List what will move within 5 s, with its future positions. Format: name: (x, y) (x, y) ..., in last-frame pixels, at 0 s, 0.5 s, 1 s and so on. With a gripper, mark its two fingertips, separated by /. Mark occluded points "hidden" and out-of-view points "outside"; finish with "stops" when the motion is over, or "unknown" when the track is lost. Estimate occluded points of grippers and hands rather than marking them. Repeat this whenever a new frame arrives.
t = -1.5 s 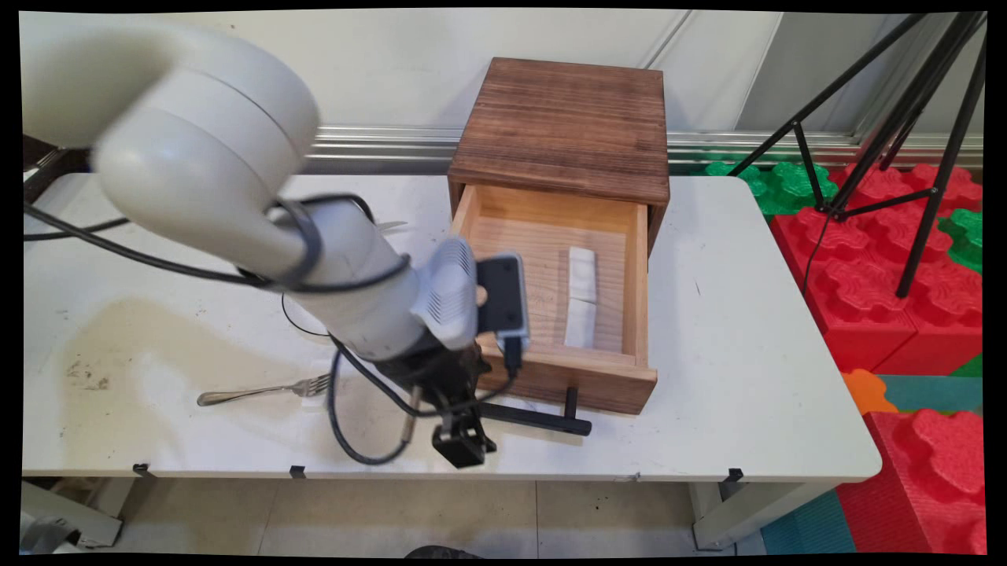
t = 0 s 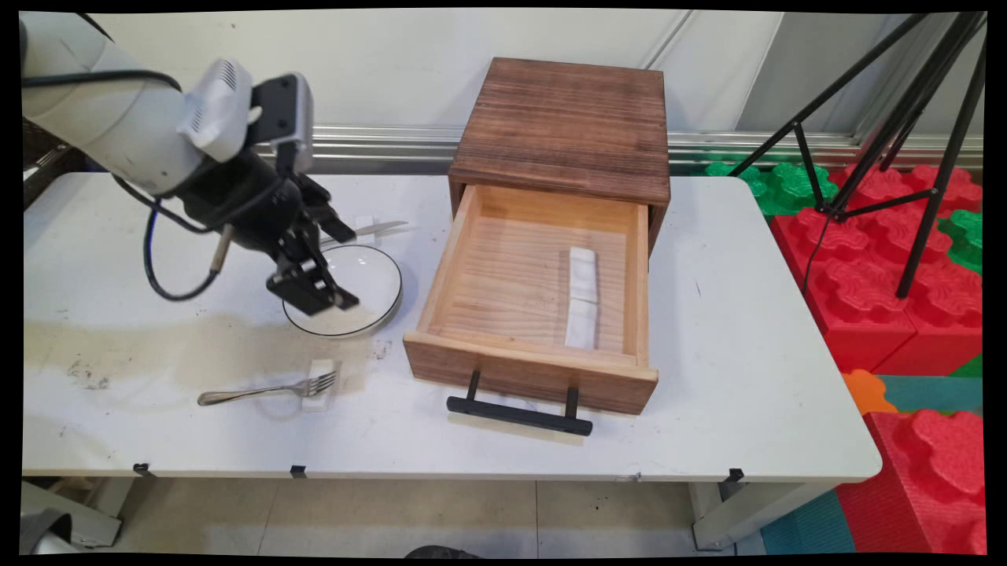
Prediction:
silver table knife: (343, 236) (343, 236) (343, 236) (343, 236) (343, 236) (343, 236) (343, 236) (343, 236) (343, 236) (339, 227) (333, 215)
black robot gripper: (349, 305)/(348, 237) (343, 273)/(340, 223) (336, 241)/(332, 208) (331, 211)/(324, 196) (334, 223)/(328, 208) (337, 235)/(332, 220) (338, 239)/(333, 225) (338, 244)/(334, 230) (340, 244)/(336, 233) (336, 235)/(333, 226) (331, 223)/(328, 214)

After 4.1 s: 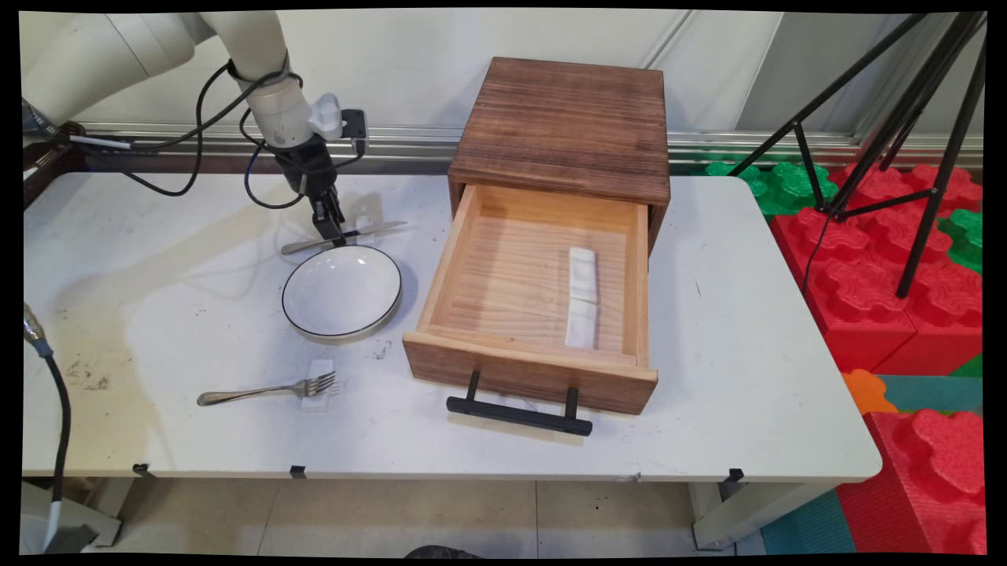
silver table knife: (343, 236) (337, 224) (337, 209) (378, 176) (419, 142) (463, 139) (510, 169) (554, 200) (553, 223) (551, 243) (547, 254)
black robot gripper: (340, 244)/(337, 234) (335, 232)/(332, 222) (336, 218)/(332, 208) (374, 186)/(371, 175) (412, 155)/(409, 143) (454, 152)/(451, 140) (499, 183)/(497, 170) (541, 212)/(540, 200) (542, 234)/(540, 222) (541, 253)/(539, 241) (536, 265)/(535, 252)

